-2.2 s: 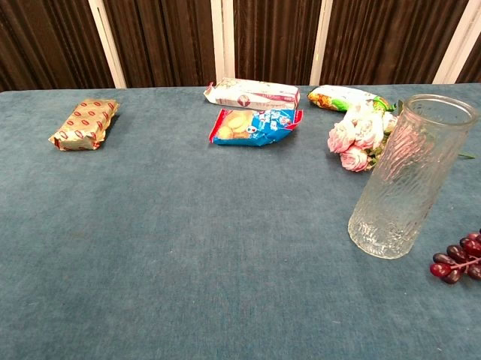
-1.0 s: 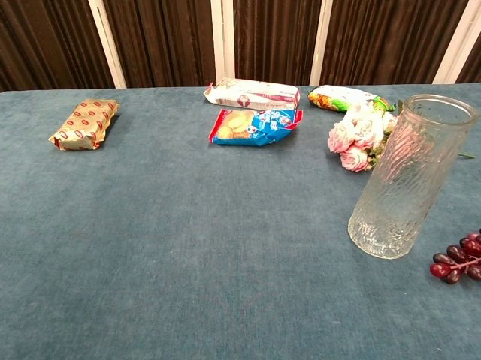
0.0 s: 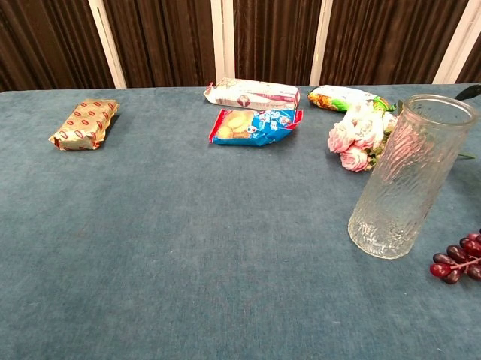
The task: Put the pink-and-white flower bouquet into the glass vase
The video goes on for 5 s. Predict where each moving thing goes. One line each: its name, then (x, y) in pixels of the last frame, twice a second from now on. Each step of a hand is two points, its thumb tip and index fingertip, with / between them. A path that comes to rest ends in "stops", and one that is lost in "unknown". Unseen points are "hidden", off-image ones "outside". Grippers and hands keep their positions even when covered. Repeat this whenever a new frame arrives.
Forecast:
pink-and-white flower bouquet: (386, 139) (386, 139) (386, 139) (386, 139) (390, 139) (397, 132) (419, 74) (443, 9) hidden hidden hidden
black-and-white robot hand: (479, 156)/(455, 98) (455, 161)/(423, 98) (426, 156)/(394, 105) (409, 152)/(378, 110) (403, 145)/(379, 113) (406, 133)/(389, 108) (420, 75)/(407, 58) (436, 11)/(426, 2) outside outside outside

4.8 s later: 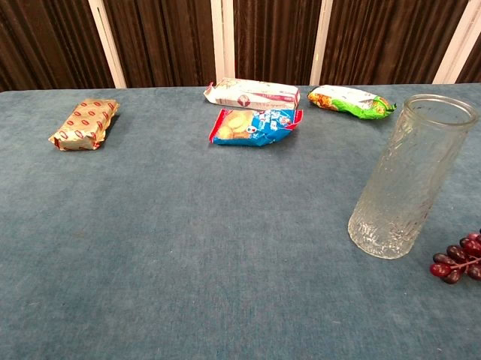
pink-and-white flower bouquet: hidden hidden (475, 7) (472, 10) (471, 11) (472, 12) (467, 15) (457, 28) (447, 44) (439, 53) (438, 55)
black-and-white robot hand: outside outside outside outside outside outside outside outside (440, 2)/(455, 0) (433, 12)/(447, 2) outside

